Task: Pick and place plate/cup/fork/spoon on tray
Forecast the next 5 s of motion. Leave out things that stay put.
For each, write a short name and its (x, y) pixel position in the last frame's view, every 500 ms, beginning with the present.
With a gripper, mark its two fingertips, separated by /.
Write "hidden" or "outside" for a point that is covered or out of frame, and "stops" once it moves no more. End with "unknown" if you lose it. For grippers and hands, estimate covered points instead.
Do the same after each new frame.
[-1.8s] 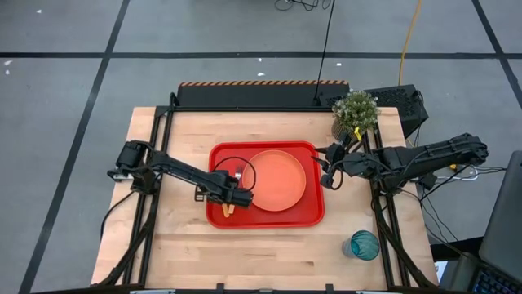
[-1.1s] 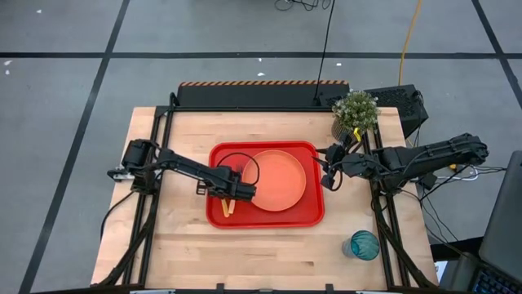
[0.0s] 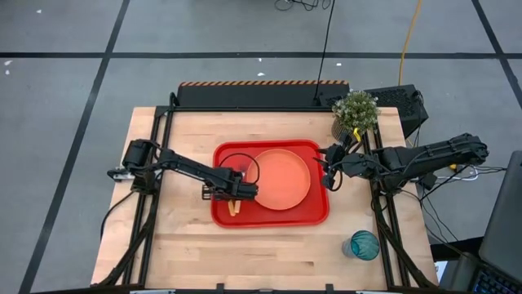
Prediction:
spoon with orange handle: (228, 190) (225, 189) (224, 188) (222, 185) (220, 178) (222, 178) (222, 180) (221, 182) (219, 184) stops
robot's left gripper: (225, 195)/(232, 195) (225, 193)/(227, 193) (222, 191)/(224, 192) (221, 189)/(223, 189) (219, 180)/(221, 180) (220, 180)/(222, 180) (219, 182)/(222, 182) (217, 185)/(224, 186) (214, 189)/(222, 190) (220, 189)/(228, 190) (227, 193)/(234, 194)

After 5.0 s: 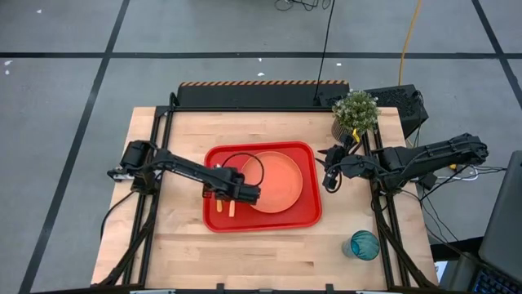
robot's left gripper: (227, 193)/(234, 194) (229, 192)/(237, 192) (229, 187)/(236, 188) (229, 182)/(237, 183) (229, 186)/(237, 186) (231, 189)/(235, 190) (232, 187)/(234, 187) (232, 186)/(233, 187) (229, 187)/(230, 187) stops

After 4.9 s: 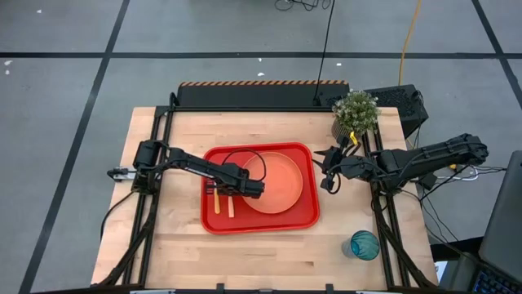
robot's left gripper: (225, 188)/(231, 188) (223, 185)/(229, 185) (225, 182)/(231, 182) (233, 164)/(238, 165) (232, 150)/(237, 154) (214, 130)/(220, 133) (230, 142)/(233, 143) (273, 160)/(273, 161) (241, 137)/(242, 138) (228, 132)/(229, 133) (221, 138)/(222, 139)
robot's right gripper: (312, 158)/(314, 152) (312, 158)/(314, 152) (312, 158)/(314, 153) (313, 160)/(315, 154) (306, 156)/(308, 150) (298, 149)/(302, 144) (297, 149)/(300, 144) (309, 155)/(312, 149) (308, 155)/(311, 149) (286, 150)/(289, 145) (276, 159)/(278, 154)

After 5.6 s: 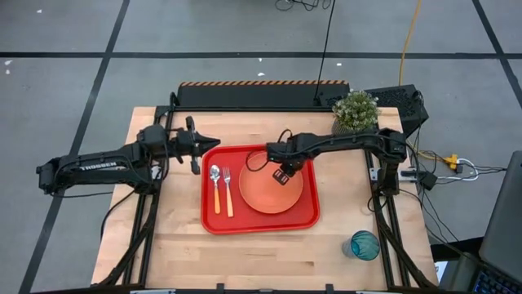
orange plate: (271, 182) (271, 182) (271, 182) (265, 186) (263, 188) stops
robot's left gripper: (220, 141)/(220, 142) (220, 141)/(221, 142) (220, 141)/(221, 142) (220, 141)/(221, 142) (220, 141)/(221, 143) (220, 141)/(221, 142) (220, 141)/(221, 142) (220, 139)/(220, 140) (213, 136)/(214, 137) (208, 136)/(208, 137) (208, 135)/(208, 137)
robot's right gripper: (288, 170)/(292, 166) (293, 170)/(297, 166) (298, 170)/(302, 167) (290, 179)/(294, 175) (291, 187)/(294, 183) (289, 185)/(293, 181) (262, 188)/(262, 183) (251, 196)/(251, 196) (237, 197)/(237, 197) (232, 209)/(232, 209) (232, 214)/(232, 214)

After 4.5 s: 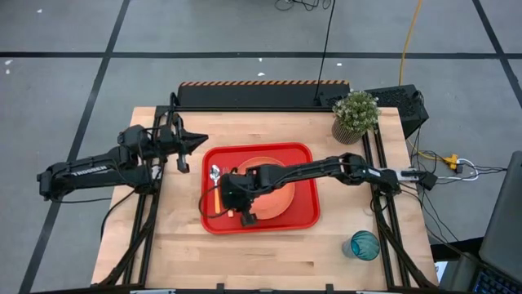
robot's right gripper: (232, 209)/(232, 209) (232, 214)/(232, 214) (230, 219)/(230, 219) stops

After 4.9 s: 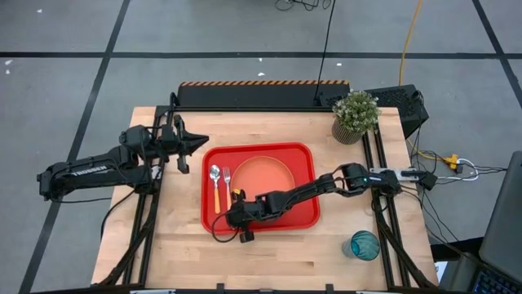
robot's right gripper: (228, 219)/(228, 219) (226, 216)/(226, 216) (223, 214)/(223, 214) (215, 205)/(215, 205) (214, 201)/(214, 201) (215, 200)/(215, 200) (245, 179)/(245, 179) (303, 179)/(303, 179) (347, 201)/(347, 201) (361, 224)/(361, 224) (366, 234)/(369, 230)

